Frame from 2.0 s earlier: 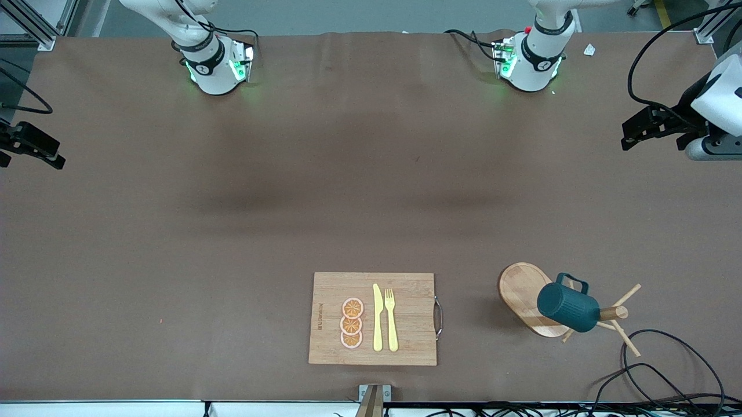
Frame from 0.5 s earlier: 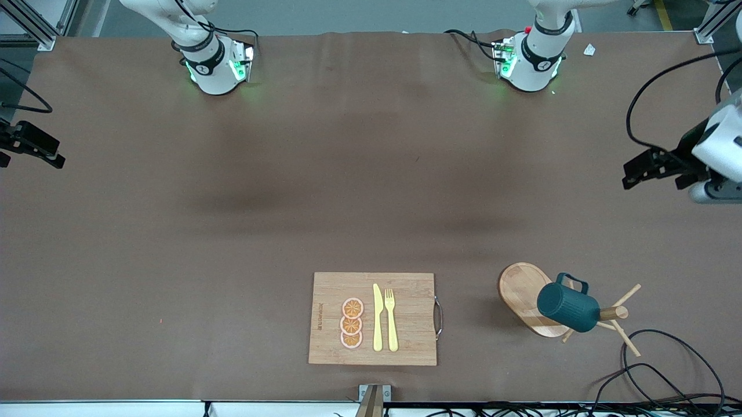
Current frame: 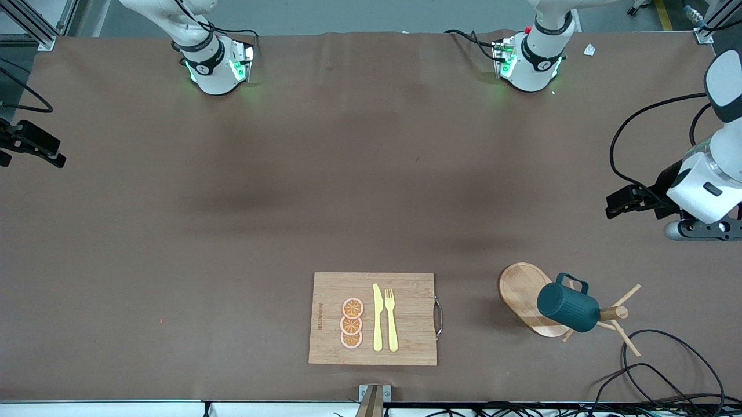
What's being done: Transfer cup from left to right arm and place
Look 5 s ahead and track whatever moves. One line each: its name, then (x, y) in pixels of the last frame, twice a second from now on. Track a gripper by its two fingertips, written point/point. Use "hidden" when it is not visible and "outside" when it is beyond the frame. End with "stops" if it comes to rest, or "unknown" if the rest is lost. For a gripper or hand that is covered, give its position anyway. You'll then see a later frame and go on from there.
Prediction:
robot's left gripper: (609, 215)/(654, 215) (599, 240)/(636, 235) (598, 275)/(629, 264) (592, 312)/(608, 286) (579, 318)/(582, 284) (577, 319)/(576, 284) (571, 318)/(574, 284) (570, 319)/(571, 285) (568, 319)/(569, 285) (563, 320)/(564, 286) (562, 319)/(563, 287)

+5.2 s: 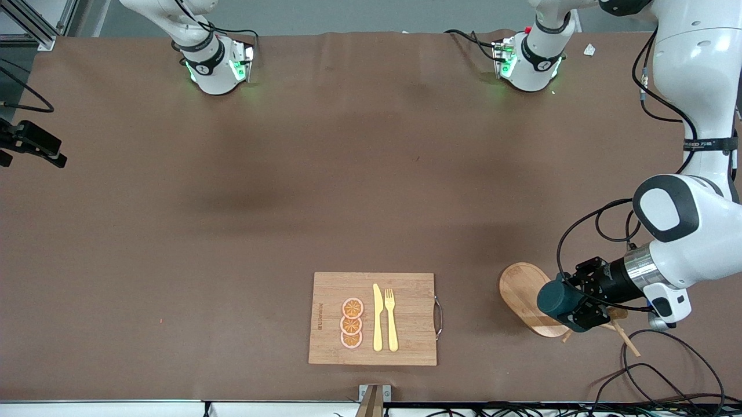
dark teal cup: (568, 305) (567, 305) (564, 300) (556, 288) (531, 280) (479, 258) (427, 243) (393, 229) (362, 215) (340, 205) (323, 197)
robot's left gripper: (561, 319)/(562, 289) (562, 320)/(562, 289) (556, 318)/(557, 287) (552, 302)/(555, 272) (525, 292)/(532, 262) (466, 266)/(482, 240) (403, 237)/(430, 220) (368, 227)/(399, 218) (342, 212)/(374, 207) (318, 196)/(349, 192) (306, 193)/(335, 192)

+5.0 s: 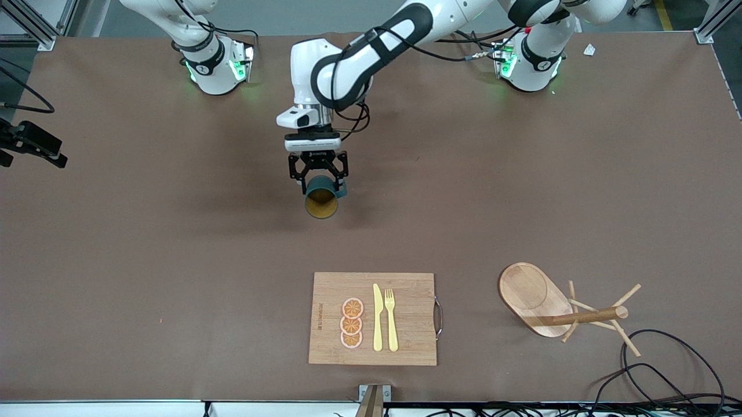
dark teal cup: (322, 197) (313, 195) (307, 195) (310, 203) stops
robot's left gripper: (305, 192)/(335, 191) (295, 190)/(324, 192) (295, 193)/(321, 197) (299, 202)/(325, 209) (302, 201)/(326, 208) (304, 188)/(331, 193) (312, 174)/(340, 171) (316, 155)/(343, 143) (339, 165)/(365, 144) (417, 199)/(446, 172) (511, 203)/(546, 178)
robot's right gripper: (12, 162)/(63, 163) (15, 165)/(65, 166) (16, 166)/(65, 168) (13, 166)/(62, 168) (11, 166)/(60, 168) (13, 166)/(61, 168) (14, 166)/(62, 168) (38, 169)/(82, 169) (129, 185)/(167, 186) (226, 200)/(259, 205) (279, 202)/(308, 207)

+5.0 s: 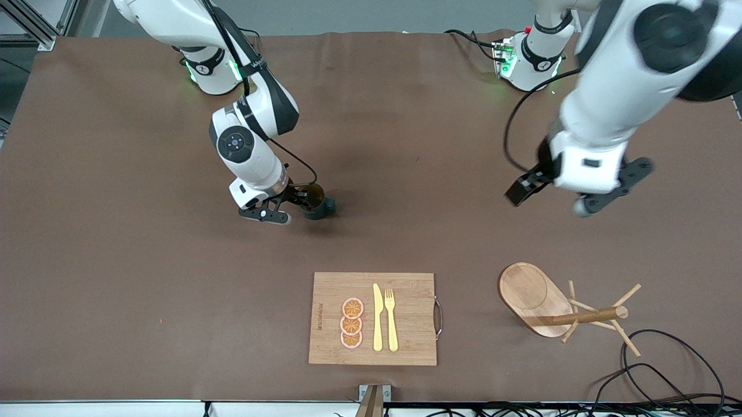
dark teal cup: (313, 202) (313, 202) (313, 202) (309, 206) (276, 224) (211, 244) (169, 248) stops
robot's left gripper: (513, 202)/(548, 178) (571, 185)/(615, 169) (566, 167)/(614, 160) (613, 157)/(666, 154) (643, 144)/(695, 142) (633, 142)/(684, 141) (620, 143)/(669, 138) stops
robot's right gripper: (279, 202)/(308, 207) (279, 199)/(308, 204) (285, 194)/(309, 197) (296, 198)/(297, 198) (264, 221)/(265, 221) (173, 246)/(175, 246) (148, 246)/(149, 246) (142, 247)/(149, 248) (101, 253)/(133, 257) (50, 234)/(94, 238) (22, 182)/(74, 185)

